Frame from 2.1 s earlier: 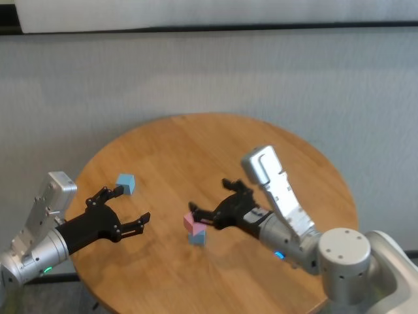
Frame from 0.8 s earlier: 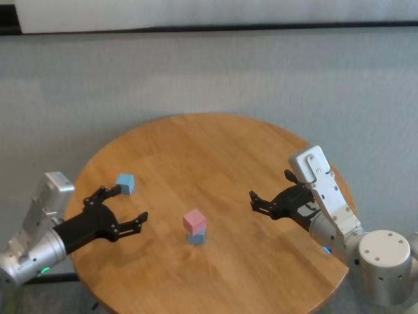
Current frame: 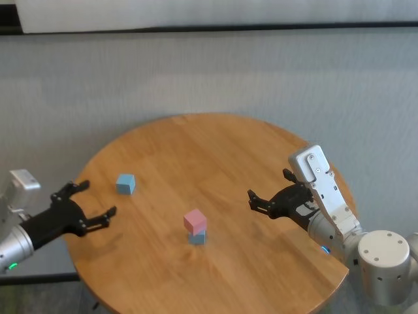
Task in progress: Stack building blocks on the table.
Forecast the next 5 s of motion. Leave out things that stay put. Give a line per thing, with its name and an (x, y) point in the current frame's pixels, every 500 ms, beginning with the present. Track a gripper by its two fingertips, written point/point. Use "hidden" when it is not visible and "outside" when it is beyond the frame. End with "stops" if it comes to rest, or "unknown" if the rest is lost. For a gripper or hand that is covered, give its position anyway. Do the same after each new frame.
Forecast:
robot's left gripper: (90, 177)/(115, 201) (80, 166)/(105, 187) (90, 164)/(115, 184) (93, 160)/(118, 180) (104, 160)/(129, 180) (109, 162)/(134, 182) (111, 159)/(136, 178) (112, 158)/(139, 176) (113, 159)/(140, 176) (112, 160)/(139, 176) (108, 158)/(135, 174)

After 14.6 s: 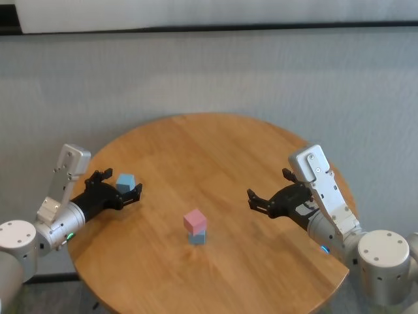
robot's left gripper: (111, 168)/(139, 182) (111, 169)/(139, 183) (112, 170)/(140, 184) (113, 168)/(142, 181) (112, 168)/(141, 181) (113, 169)/(142, 181) (112, 171)/(142, 183) (111, 171)/(140, 183) (113, 173)/(140, 184) (118, 174)/(137, 182) (120, 175)/(132, 180)

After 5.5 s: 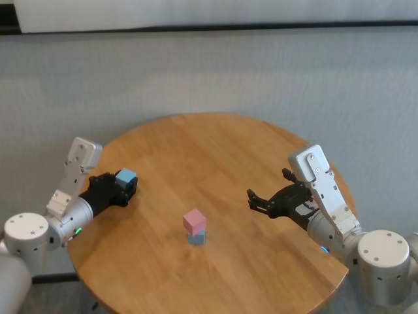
light blue cube: (126, 179) (135, 174) (158, 177) (171, 182) (173, 184) (175, 182) (177, 181) (182, 184) (189, 190) (191, 193) (191, 195)
robot's left gripper: (122, 169)/(133, 175) (135, 165)/(146, 172) (158, 166)/(169, 175) (171, 171)/(181, 180) (167, 169)/(177, 179) (166, 165)/(177, 175) (175, 167)/(185, 177) (184, 173)/(195, 183) (191, 179)/(201, 189) (192, 184)/(202, 194) (193, 185)/(202, 195)

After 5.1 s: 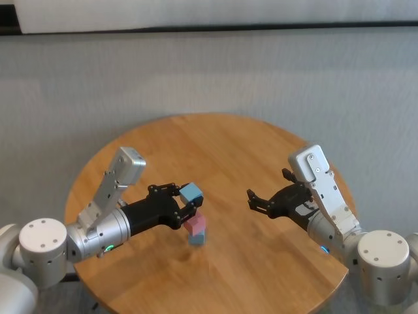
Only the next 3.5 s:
light blue cube: (191, 196) (191, 199) (192, 204) (193, 207) (194, 207) (195, 209) stops
robot's left gripper: (192, 185)/(202, 195) (192, 187)/(202, 197) (193, 193)/(203, 203) (194, 196)/(204, 206) (195, 196)/(205, 206) (194, 191)/(207, 205) (187, 182)/(209, 203) (163, 164)/(190, 188)

